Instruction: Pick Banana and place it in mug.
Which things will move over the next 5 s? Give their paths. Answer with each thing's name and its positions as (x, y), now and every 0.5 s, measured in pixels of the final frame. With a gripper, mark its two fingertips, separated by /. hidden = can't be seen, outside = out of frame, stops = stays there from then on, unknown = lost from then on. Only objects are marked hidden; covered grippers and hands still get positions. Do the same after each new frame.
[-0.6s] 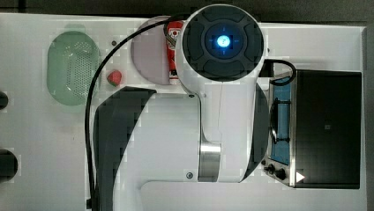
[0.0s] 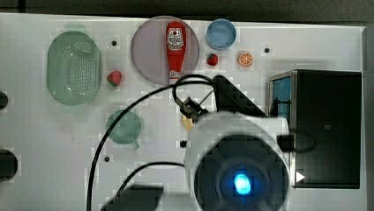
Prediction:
peeled yellow banana: (190, 121) hidden hidden (190, 121) (190, 121) hidden hidden hidden hidden (100, 124) hidden
robot gripper: (199, 135)/(240, 135) (194, 124)/(226, 118) (190, 112)/(213, 102) (192, 116)/(208, 102) (191, 122)/(204, 108) (192, 121)/(197, 115) (190, 121)/(196, 115) (188, 122)/(195, 116) (154, 124)/(161, 118) (102, 126)/(109, 121) (106, 126)/(114, 122)

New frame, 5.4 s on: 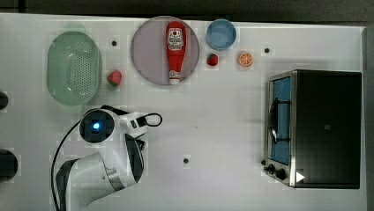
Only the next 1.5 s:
robot gripper: (115, 126)/(123, 123) (108, 125)/(133, 117) (142, 121)/(176, 117) (188, 120)/(229, 118)

